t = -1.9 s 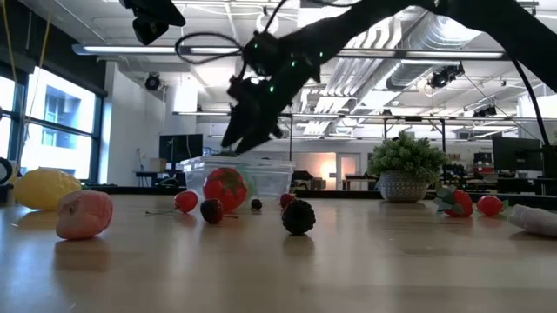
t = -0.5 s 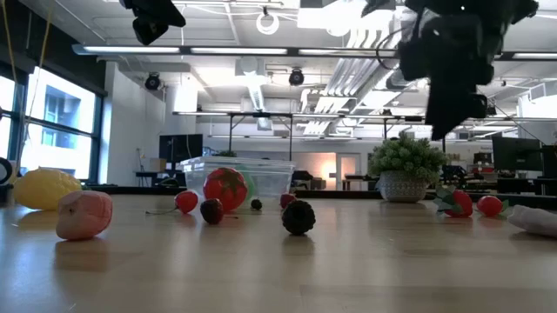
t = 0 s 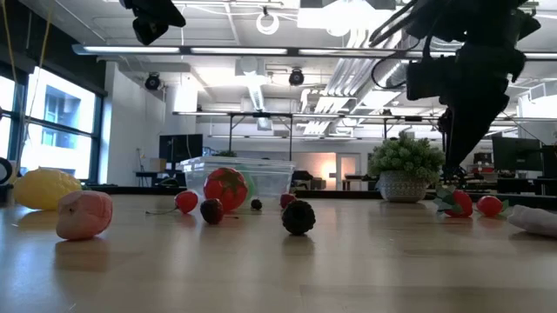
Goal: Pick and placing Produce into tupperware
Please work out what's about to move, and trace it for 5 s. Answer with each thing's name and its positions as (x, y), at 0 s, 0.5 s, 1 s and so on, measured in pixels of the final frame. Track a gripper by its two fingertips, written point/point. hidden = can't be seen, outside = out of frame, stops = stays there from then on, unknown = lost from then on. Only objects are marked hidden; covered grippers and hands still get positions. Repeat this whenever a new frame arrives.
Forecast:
red strawberry with green leaves: (455, 203) (455, 203) (456, 203) (445, 193) (391, 140) (337, 87) (282, 79) (256, 145) (256, 170) (260, 181) (262, 190)
robot's right gripper: (453, 161)/(449, 170) (468, 200)/(455, 201) (460, 213)/(445, 213) (459, 214)/(447, 214) (453, 212)/(446, 212) (345, 108)/(345, 113) (270, 64)/(275, 70) (245, 148)/(250, 151) (248, 173)/(253, 175) (247, 176)/(254, 178) (248, 140)/(255, 146)

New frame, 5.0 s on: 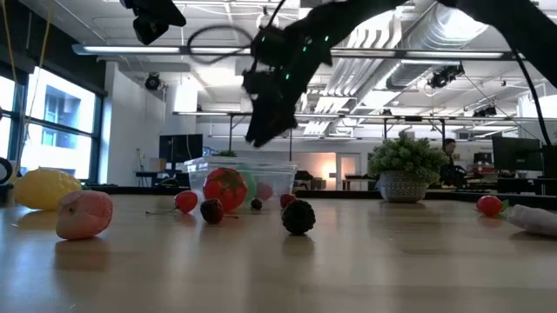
small round red fruit with green top: (491, 206) (491, 206) (491, 206) (491, 206) (491, 206) (491, 206) (491, 206) (491, 206) (493, 206) (492, 206) (409, 144)
robot's right gripper: (248, 140)/(255, 146) (295, 90)/(300, 95) (364, 109)/(375, 117) (468, 142)/(489, 150) (481, 163)/(507, 171) (471, 188)/(515, 197) (459, 206)/(501, 213) (465, 211)/(508, 216) (471, 217)/(500, 221) (470, 215)/(489, 217) (394, 150)/(407, 154)

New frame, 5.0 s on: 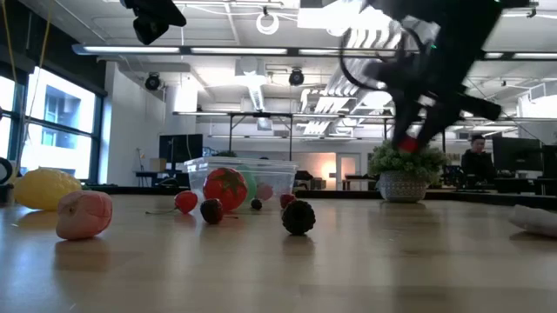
small round red fruit with green top: (409, 144) (323, 112) (273, 130) (259, 165) (259, 178) (264, 188) stops
robot's right gripper: (394, 150)/(407, 154) (306, 78)/(314, 84) (255, 133)/(261, 136) (251, 174)/(256, 176) (250, 176)/(255, 177) (247, 175)/(256, 177) (250, 127)/(258, 132) (266, 71)/(272, 76) (269, 44)/(278, 49) outside/(247, 10) outside

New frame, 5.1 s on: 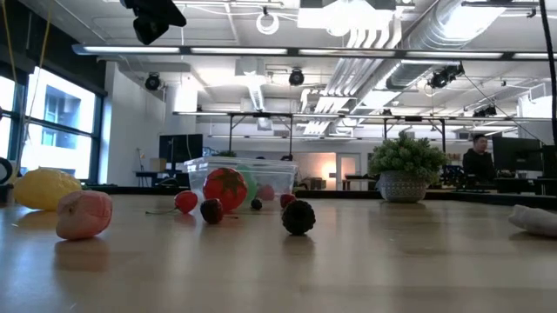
blackberry: (298, 217) (298, 217) (298, 217) (298, 217) (298, 217) (298, 217) (298, 217) (298, 217) (292, 209) (287, 200) (264, 121)
robot's right gripper: outside outside (392, 57)/(378, 74) (360, 133)/(340, 139) (306, 172)/(288, 175) (323, 182)/(288, 184) (320, 214)/(286, 209) (310, 231)/(282, 226) (307, 233)/(288, 230) (304, 231)/(287, 228) (257, 120)/(253, 124)

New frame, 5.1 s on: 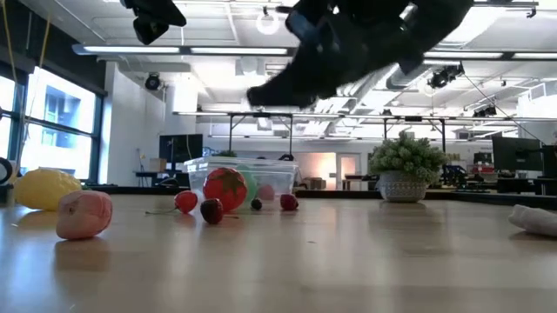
small round red fruit with green top: (265, 191) (265, 191) (265, 191) (271, 192) (280, 193) (281, 194) (281, 194) (281, 194) hidden hidden hidden
blackberry: (257, 96) (257, 94) (257, 156) (260, 180) (259, 192) stops
robot's right gripper: (254, 97)/(252, 103) (250, 94)/(254, 98) (250, 158)/(256, 160) (256, 170)/(262, 173) (253, 168)/(260, 171) (250, 90)/(256, 99) (298, 91)/(303, 102) (300, 167)/(312, 172) (285, 181)/(300, 188) (281, 193)/(297, 199) (269, 203)/(287, 208)

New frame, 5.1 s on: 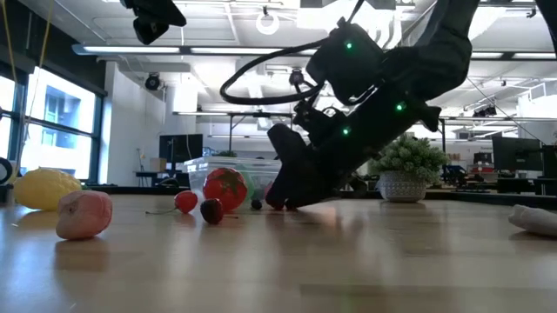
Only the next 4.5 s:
dark red raspberry: (279, 202) (280, 202) (284, 202) (285, 202) (279, 168) (276, 99) (270, 109) (264, 143) (259, 177) (257, 186)
robot's right gripper: (269, 203)/(287, 208) (272, 204)/(289, 210) (275, 206)/(286, 210) (275, 206)/(283, 208) (270, 188)/(276, 191) (270, 83)/(275, 88) (260, 129)/(264, 132) (242, 165)/(247, 167) (247, 174)/(255, 177) (240, 149)/(248, 154)

